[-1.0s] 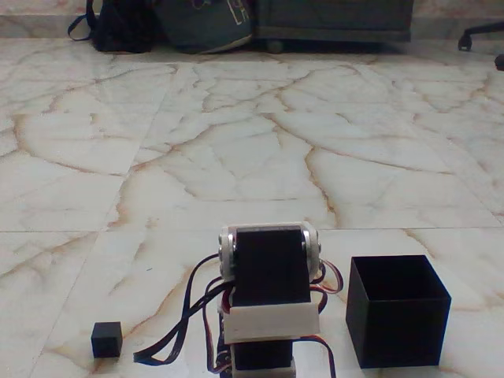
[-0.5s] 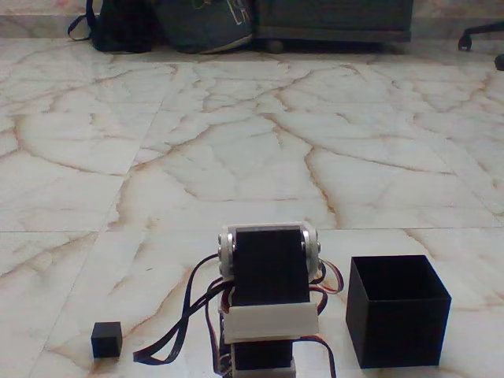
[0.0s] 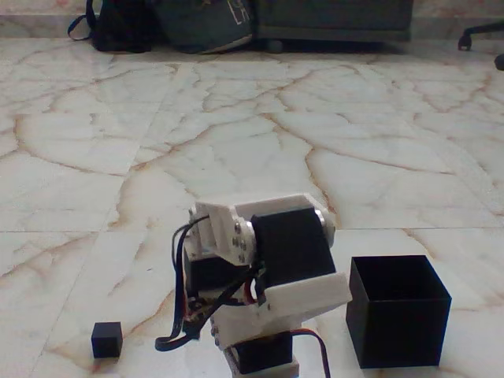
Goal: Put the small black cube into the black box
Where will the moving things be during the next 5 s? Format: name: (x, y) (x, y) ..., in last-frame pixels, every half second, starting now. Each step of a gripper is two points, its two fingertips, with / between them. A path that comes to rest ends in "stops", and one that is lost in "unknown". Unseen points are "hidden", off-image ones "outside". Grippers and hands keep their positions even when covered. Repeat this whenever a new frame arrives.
small black cube: (107, 339) (107, 339) (107, 339) (110, 339) (117, 339) (221, 257) (334, 226) (409, 243) hidden hidden hidden
gripper: (219, 363)/(219, 357) (130, 345)/(132, 339) (111, 368)/(113, 360) (111, 360)/(113, 356) (119, 367)/(120, 363) (224, 271)/(225, 268) (335, 234)/(335, 230) (415, 254)/(415, 251) (397, 246)/(398, 240) (277, 304)/(278, 298) outside

